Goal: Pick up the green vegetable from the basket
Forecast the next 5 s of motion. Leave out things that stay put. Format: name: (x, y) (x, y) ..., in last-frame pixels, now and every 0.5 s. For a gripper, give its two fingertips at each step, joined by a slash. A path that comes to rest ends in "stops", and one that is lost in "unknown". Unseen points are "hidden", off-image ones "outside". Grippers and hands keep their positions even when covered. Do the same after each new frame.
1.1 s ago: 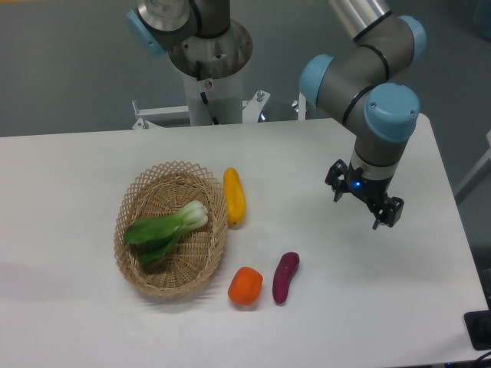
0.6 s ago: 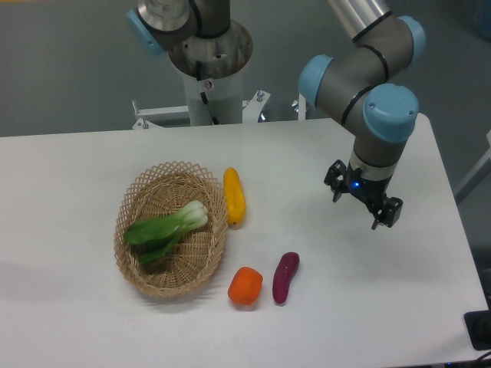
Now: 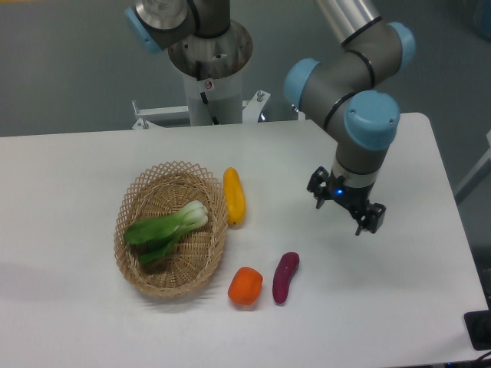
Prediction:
green bok choy: (166, 231) (166, 231) (166, 231) (166, 231) (166, 231) (166, 230) (179, 230) (198, 232) (250, 235) (308, 227) (344, 227)
gripper: (359, 230)/(322, 206) (309, 245)/(275, 219) (246, 244)/(216, 217) (211, 242)/(183, 214) (197, 242)/(170, 214) (186, 241)/(165, 218) (174, 228)/(172, 225) (194, 233)/(191, 230) (253, 240)/(251, 239) (316, 223)/(314, 222) (353, 224)/(350, 223)

